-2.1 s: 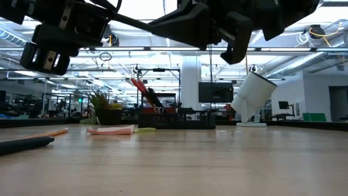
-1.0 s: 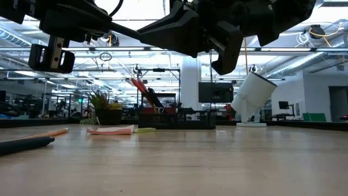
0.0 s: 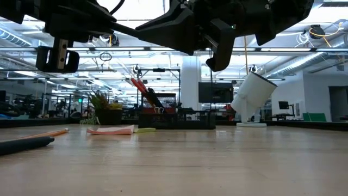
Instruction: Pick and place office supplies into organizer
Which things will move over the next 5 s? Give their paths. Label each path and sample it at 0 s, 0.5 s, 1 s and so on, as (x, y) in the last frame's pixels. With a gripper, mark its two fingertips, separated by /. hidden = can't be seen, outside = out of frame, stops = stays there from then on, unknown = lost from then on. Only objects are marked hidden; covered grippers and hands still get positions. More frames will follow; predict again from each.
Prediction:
black pen: (120, 28) (124, 25) hidden hidden hidden hidden hidden (143, 6) (149, 24) (158, 41) (166, 49)
robot's left gripper: (111, 29)/(113, 24) (103, 22)/(104, 17) (113, 11)/(113, 6) outside (138, 2)/outside (139, 4)/(139, 1) (141, 5)/(141, 1) (141, 9)/outside (139, 40)/(140, 31) (139, 51)/(141, 42) (138, 65)/(145, 47)
robot's right gripper: (138, 33)/(137, 30) (154, 2)/(149, 0) outside outside/(199, 15) outside/(171, 10) outside/(156, 3) outside outside (158, 11)/(158, 14) (184, 23)/(184, 25) (193, 31)/(194, 32)

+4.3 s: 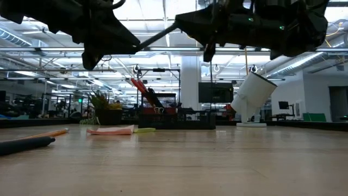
black pen: (156, 38) (163, 46) (170, 54) (178, 62) (171, 77) (170, 87) (172, 92) (173, 94) (173, 94) (173, 94) (164, 100)
robot's left gripper: (138, 50)/(140, 43) (139, 60)/(143, 48) (138, 59)/(141, 36) outside (90, 6)/outside (91, 8)/outside (92, 10)/outside (92, 10)/outside (92, 13)/outside stops
robot's right gripper: (174, 20)/(174, 23) (193, 29)/(193, 31) (191, 38)/(191, 39) (184, 40)/(185, 40) (173, 48)/(174, 48) (164, 76)/(165, 76) (158, 71)/(164, 72) (150, 51)/(156, 52) (188, 73)/(195, 70) (191, 75)/(191, 75) (185, 72)/(185, 72)

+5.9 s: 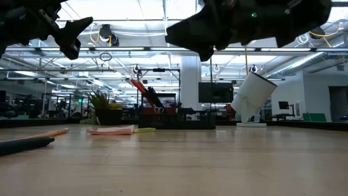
robot's left gripper: (93, 18)/outside (96, 21)/outside (97, 26)/(83, 2) (100, 64)/(98, 47) (118, 67)/(123, 51) (136, 93)/(144, 80) (141, 106)/(154, 99) (146, 122)/(160, 121) (141, 131)/(155, 131) (145, 135)/(152, 136) (156, 128)/(159, 128)
robot's right gripper: (165, 33)/(165, 39) (171, 17)/(168, 39) (177, 60)/(171, 71) (190, 83)/(183, 93) (235, 39)/(217, 57) (282, 6)/(257, 22) outside/(280, 1) outside/(280, 8) outside/(280, 11) stops

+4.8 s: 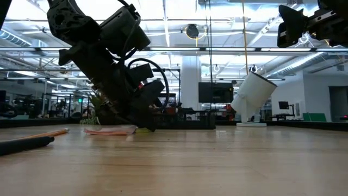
yellow-green sticky note pad: (144, 130) (153, 115) (154, 95) (151, 100) (150, 100) (152, 98) (153, 95) (153, 95) (158, 104) (162, 113) (166, 122)
robot's left gripper: (153, 131)/(156, 131) (163, 113)/(166, 112) (164, 93)/(166, 92) (158, 99)/(160, 99) (161, 95)/(163, 94) (167, 88)/(168, 89) (164, 92)/(165, 94) (164, 92)/(164, 94) (162, 90)/(164, 95) (162, 94)/(166, 93) (162, 77)/(164, 72)
robot's right gripper: outside/(279, 12) outside/(278, 14) outside/(275, 18) outside/(275, 18) outside/(275, 18) outside/(275, 18) outside/(275, 17) outside/(275, 17) outside/(275, 16) outside/(275, 19) outside

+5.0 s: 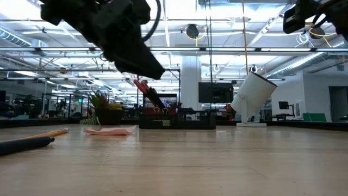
pink sticky note pad: (110, 131) (110, 131) (110, 131) (110, 131) (110, 131) (110, 131) (119, 129) (120, 131) stops
robot's left gripper: (162, 77)/(164, 72) (139, 73)/(136, 68) (113, 91)/(107, 89) (93, 103)/(87, 109) (93, 125)/(83, 134) (102, 130)/(92, 140) (104, 139)/(104, 140) (127, 99)/(127, 99) (118, 105)/(114, 109) (115, 127)/(108, 137) (110, 143)/(109, 146)
robot's right gripper: outside outside outside outside outside outside/(296, 1) outside/(296, 1) outside/(290, 5) outside/(288, 12) outside/(285, 16) outside/(284, 16)

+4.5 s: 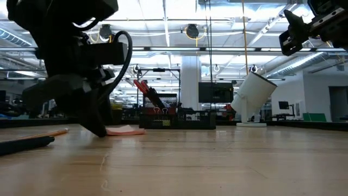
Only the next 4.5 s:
pink sticky note pad: (120, 131) (121, 130) (125, 127) (131, 118) (133, 117) stops
robot's left gripper: (115, 127)/(108, 137) (110, 143)/(109, 146) (119, 119)/(119, 119) (124, 103)/(124, 103) (125, 102)/(125, 102) (126, 101)/(126, 101) (126, 101)/(126, 101) (126, 101)/(126, 101) (127, 101)/(127, 101) (138, 94)/(138, 94)
robot's right gripper: outside/(285, 16) outside/(284, 16) (304, 4)/(278, 26) (302, 5)/(276, 29) (273, 38)/(262, 57) (238, 65)/(231, 76) (193, 73)/(190, 83) (156, 113)/(155, 96) (146, 121)/(146, 104) (149, 116)/(149, 115)

